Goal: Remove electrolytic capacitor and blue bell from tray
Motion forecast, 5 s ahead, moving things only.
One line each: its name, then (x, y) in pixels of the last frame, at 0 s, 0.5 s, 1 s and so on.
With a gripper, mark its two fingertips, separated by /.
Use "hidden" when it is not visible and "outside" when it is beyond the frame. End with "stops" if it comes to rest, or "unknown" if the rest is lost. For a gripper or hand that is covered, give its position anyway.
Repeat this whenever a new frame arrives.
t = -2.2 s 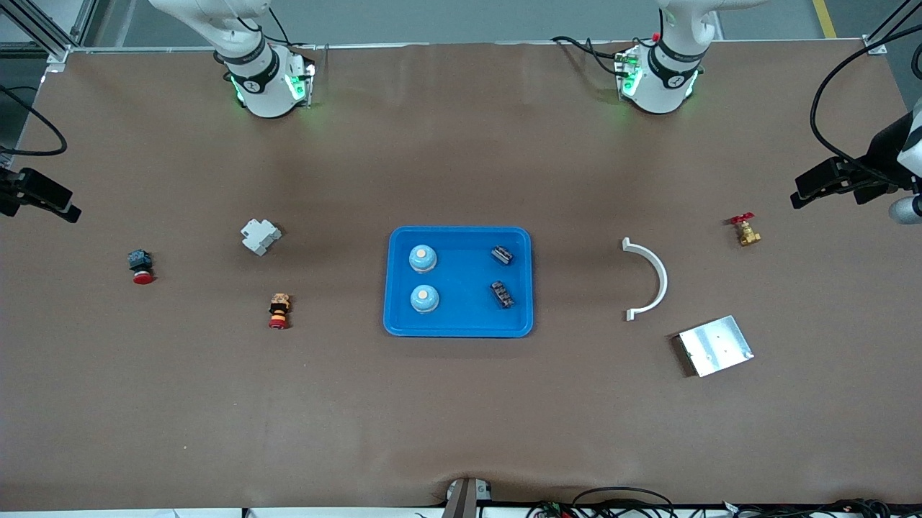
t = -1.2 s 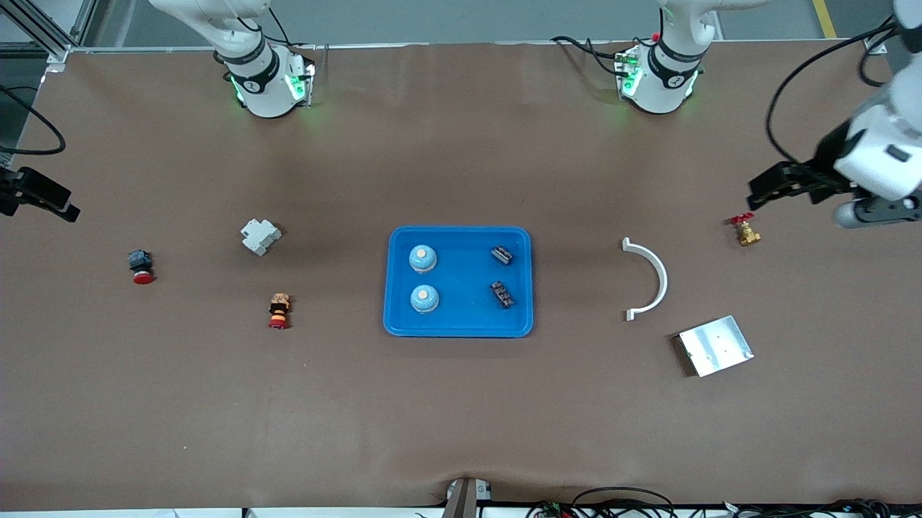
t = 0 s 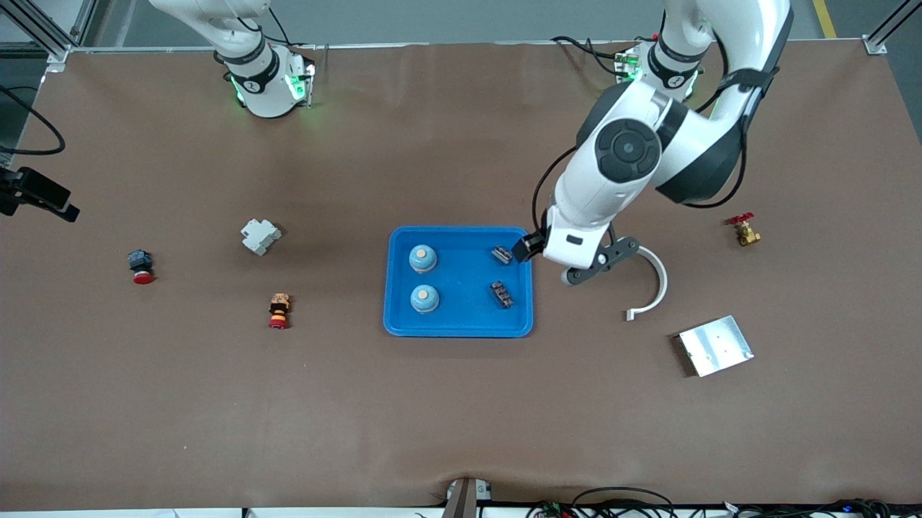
robot's left gripper: (524, 257)/(564, 235) (488, 280)/(524, 262) (485, 297)/(518, 279) (482, 307)/(513, 287) (480, 309)/(510, 289) (479, 309)/(508, 289) (482, 310)/(502, 295) (488, 309)/(497, 302) (486, 309)/(496, 301) (540, 281)/(553, 274) (606, 254)/(621, 250)
robot's right gripper: (18, 211)/(75, 217) (17, 211)/(74, 217) (17, 211)/(74, 217) (17, 212)/(75, 217) (68, 213)/(120, 224) (128, 229)/(174, 244) (174, 245)/(217, 263) (233, 257)/(272, 279) (286, 259)/(321, 283) (328, 260)/(359, 287) (375, 262)/(402, 289)

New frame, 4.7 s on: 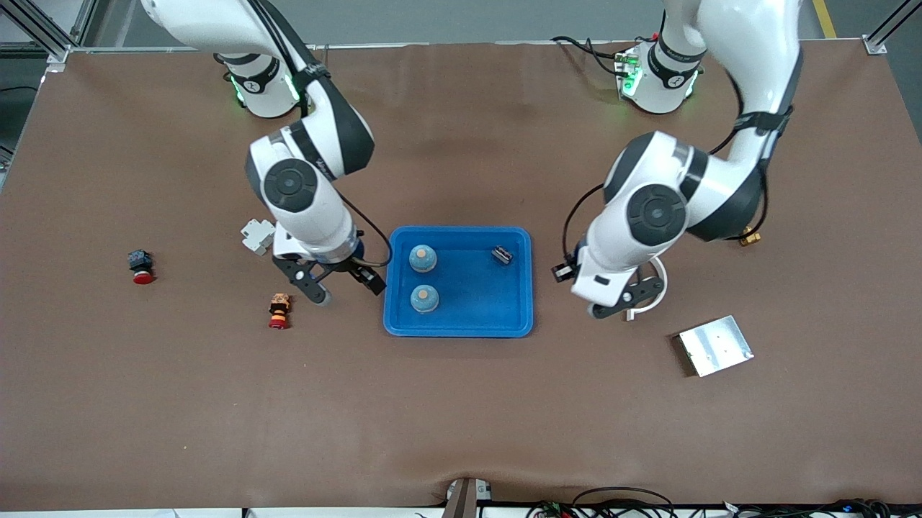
light blue bell: (424, 298) (424, 298) (424, 298) (424, 298) (424, 298) (424, 298) (423, 298) (423, 298) (419, 298) (372, 295) (287, 286)
robot's left gripper: (570, 272)/(584, 267) (630, 245)/(644, 243) (669, 248)/(684, 247) (662, 266)/(676, 266) (671, 279)/(685, 280) (674, 281)/(687, 282) (673, 282)/(685, 283) (672, 283)/(687, 284) (667, 283)/(705, 286) (673, 278)/(713, 282) (660, 258)/(705, 256)
robot's right gripper: (347, 261)/(377, 288) (385, 263)/(411, 290) (394, 269)/(419, 296) (401, 275)/(425, 302) (408, 276)/(431, 303) (410, 278)/(433, 305) (412, 280)/(435, 307) (415, 288)/(431, 306) (415, 289)/(431, 307) (361, 283)/(383, 300) (275, 278)/(303, 289)

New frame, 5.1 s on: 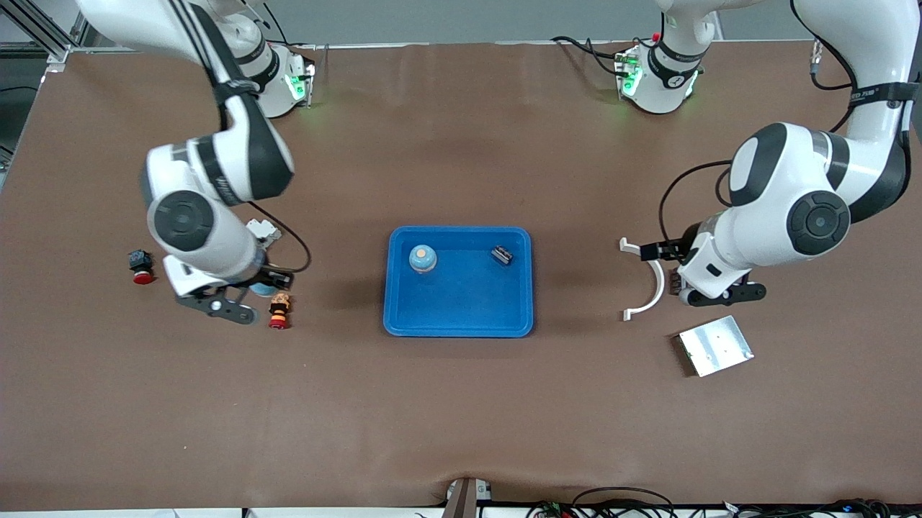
light blue bell: (264, 283) (212, 272) (185, 259) (171, 246) (163, 237) (167, 236) (181, 236) (191, 238) stops
robot's left gripper: (647, 255)/(691, 250) (581, 251)/(621, 230) (512, 259)/(544, 232) (491, 276)/(517, 246) (481, 283)/(504, 255) (483, 284)/(506, 256) (482, 282)/(505, 254) (485, 277)/(507, 248) (484, 271)/(506, 243) (485, 270)/(507, 242) (487, 271)/(502, 252)
robot's right gripper: (252, 275)/(281, 284) (195, 273)/(226, 276) (161, 258)/(190, 256) (156, 247)/(183, 244) (154, 238)/(179, 233) (152, 237)/(177, 233) (168, 236)/(191, 233) (178, 238)/(201, 234) (179, 239)/(202, 235) (180, 240)/(202, 237) (172, 241)/(206, 237)

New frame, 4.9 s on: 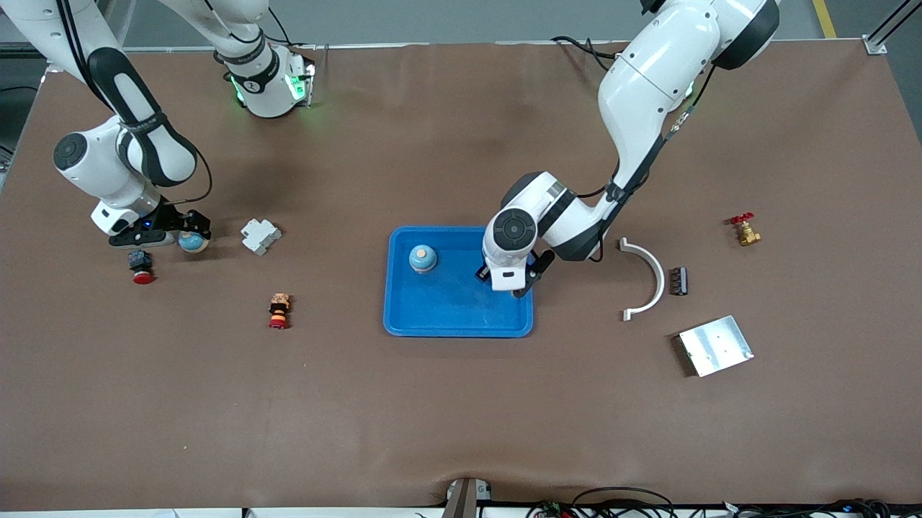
robot's left gripper: (486, 271)/(505, 248) (493, 271)/(502, 261) (507, 265)/(518, 257) (556, 269)/(570, 263) (630, 281)/(645, 278) (630, 287)/(645, 286) (618, 289)/(633, 288) (614, 289)/(628, 289) (611, 291)/(625, 290) (611, 292)/(628, 291) (601, 293)/(639, 292)
robot's right gripper: (173, 240)/(206, 236) (162, 241)/(196, 240) (179, 241)/(211, 247) (187, 240)/(212, 260) (207, 233)/(226, 264) (239, 239)/(263, 268) (287, 242)/(312, 270) (345, 249)/(370, 278) (385, 256)/(407, 284) (401, 257)/(422, 284) (406, 254)/(426, 282)

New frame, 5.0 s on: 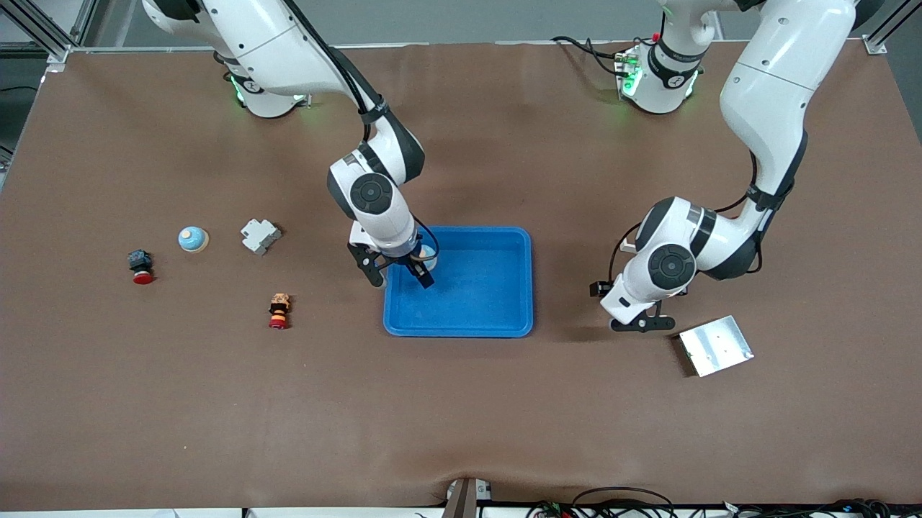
light blue bell: (422, 258) (422, 258) (423, 260) (424, 261) (426, 263) (429, 264) (430, 266) (431, 267) (419, 270) (382, 270) (329, 269)
robot's left gripper: (601, 293)/(639, 291) (613, 285)/(654, 282) (686, 257)/(733, 255) (748, 228)/(797, 226) (761, 205)/(814, 202) (788, 208)/(845, 203) (787, 218)/(843, 214) (770, 223)/(824, 218) (759, 222)/(813, 218) (748, 221)/(805, 218) (743, 219)/(801, 217)
robot's right gripper: (405, 254)/(425, 282) (412, 250)/(432, 277) (414, 249)/(435, 276) (416, 249)/(436, 277) (421, 250)/(440, 277) (423, 250)/(441, 275) (427, 254)/(441, 272) (428, 255)/(442, 273) (416, 256)/(434, 274) (373, 257)/(396, 273) (326, 258)/(352, 271)

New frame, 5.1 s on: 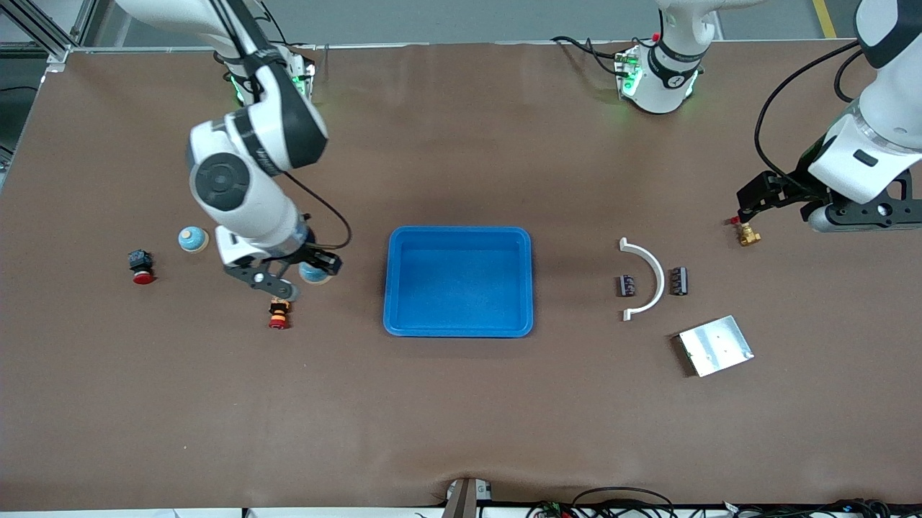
light blue bell: (316, 269) (260, 276) (220, 288) (205, 295) (201, 298) (199, 300) (202, 301) (206, 301) (211, 302) (221, 302) (228, 301)
robot's left gripper: (743, 219)/(800, 217) (746, 218)/(804, 215) (751, 218)/(808, 215) (758, 219)/(816, 215) (778, 220)/(836, 215) (786, 220)/(845, 216) (782, 217)/(841, 214) (785, 216)/(845, 213) (788, 214)/(848, 210) (790, 213)/(850, 209) (800, 213)/(860, 208)
robot's right gripper: (307, 259)/(333, 270) (253, 265)/(282, 272) (195, 279)/(224, 283) (197, 290)/(226, 292) (185, 295)/(213, 295) (181, 296)/(208, 295) (191, 298)/(217, 298) (195, 300)/(220, 299) (198, 299)/(223, 298) (207, 299)/(232, 297) (215, 298)/(239, 296)

